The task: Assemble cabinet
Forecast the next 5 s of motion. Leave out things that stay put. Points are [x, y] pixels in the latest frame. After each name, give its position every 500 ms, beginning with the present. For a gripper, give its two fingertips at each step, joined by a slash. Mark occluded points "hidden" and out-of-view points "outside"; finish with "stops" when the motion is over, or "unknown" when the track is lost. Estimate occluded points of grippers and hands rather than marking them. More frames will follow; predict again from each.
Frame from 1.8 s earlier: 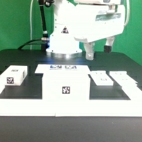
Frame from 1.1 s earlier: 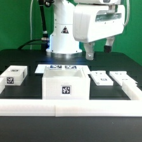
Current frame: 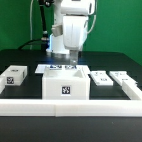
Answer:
white cabinet body: [66, 83] [66, 83] [66, 83] [66, 83] [66, 83] [65, 83] [63, 82] [66, 83] [77, 87] [87, 90] [101, 91]
gripper: [74, 65]/[77, 58] [76, 67]/[77, 60] [76, 70]/[74, 63] [73, 73]/[73, 66] [72, 81]/[72, 72] [72, 80]/[72, 74] [72, 77]/[72, 76] [72, 77]/[72, 77] [85, 83]/[84, 83] [87, 84]/[87, 84] [106, 86]/[106, 85]

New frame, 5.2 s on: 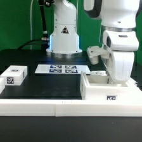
white cabinet body: [109, 91] [110, 92] [112, 92] stops
white cabinet door: [123, 78] [123, 78] [123, 78] [123, 78] [123, 78] [123, 78] [123, 78] [123, 78] [123, 78] [122, 78] [121, 74]
gripper: [112, 86]/[111, 85] [114, 85]/[114, 84] [116, 89]/[112, 81] [116, 91]/[110, 79] [119, 71]/[113, 63] [118, 66]/[113, 59] [126, 69]/[118, 62] [129, 80]/[121, 72] [128, 79]/[123, 74] [124, 77]/[123, 76] [123, 76]/[123, 75]

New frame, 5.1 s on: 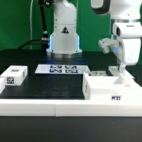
white cabinet door: [121, 73] [112, 67] [110, 67] [110, 68] [111, 68] [113, 72] [115, 74] [116, 76] [120, 80] stops
gripper: [122, 72]/[122, 71] [113, 64]/[113, 64] [110, 64]/[109, 64] [111, 66]/[111, 65] [112, 66]/[112, 66] [114, 70]/[114, 69] [115, 71]/[115, 71] [117, 74]/[117, 73] [121, 80]/[120, 79] [121, 80]/[119, 78] [122, 83]/[118, 76]

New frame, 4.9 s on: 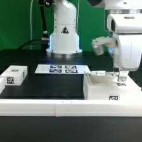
white cabinet door: [102, 78] [102, 78] [102, 78] [102, 78] [102, 78] [102, 78] [102, 78] [102, 78] [101, 78] [101, 77] [100, 75]
gripper: [122, 83]/[118, 76] [124, 83]/[117, 73] [121, 70]/[115, 62] [120, 71]/[115, 63] [111, 67]/[107, 61] [110, 67]/[106, 62] [102, 73]/[99, 67] [103, 78]/[100, 71] [102, 78]/[101, 74] [101, 77]/[101, 76] [100, 73]/[100, 72]

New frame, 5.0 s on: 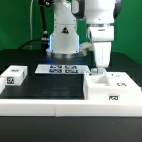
white cabinet door: [100, 75] [96, 70] [94, 67] [94, 67] [95, 68] [95, 69] [96, 69] [95, 69] [95, 69] [96, 71] [97, 73]
gripper: [100, 73]/[100, 72] [97, 66]/[97, 66] [93, 66]/[93, 65] [94, 65]/[94, 65] [95, 66]/[95, 66] [95, 67]/[95, 67] [95, 67]/[95, 67] [95, 67]/[95, 67] [94, 67]/[94, 67] [94, 68]/[94, 67] [95, 71]/[95, 70]

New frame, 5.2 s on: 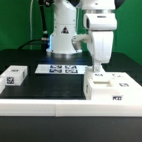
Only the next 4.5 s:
white cabinet door: [97, 73] [99, 75] [100, 78] [102, 80] stops
gripper: [96, 73]/[96, 72] [97, 74]/[96, 73] [99, 78]/[99, 77] [101, 80]/[100, 79] [101, 81]/[99, 79] [103, 84]/[98, 76] [96, 72]/[96, 66] [93, 66]/[97, 61] [90, 65]/[106, 62] [92, 66]/[116, 63]

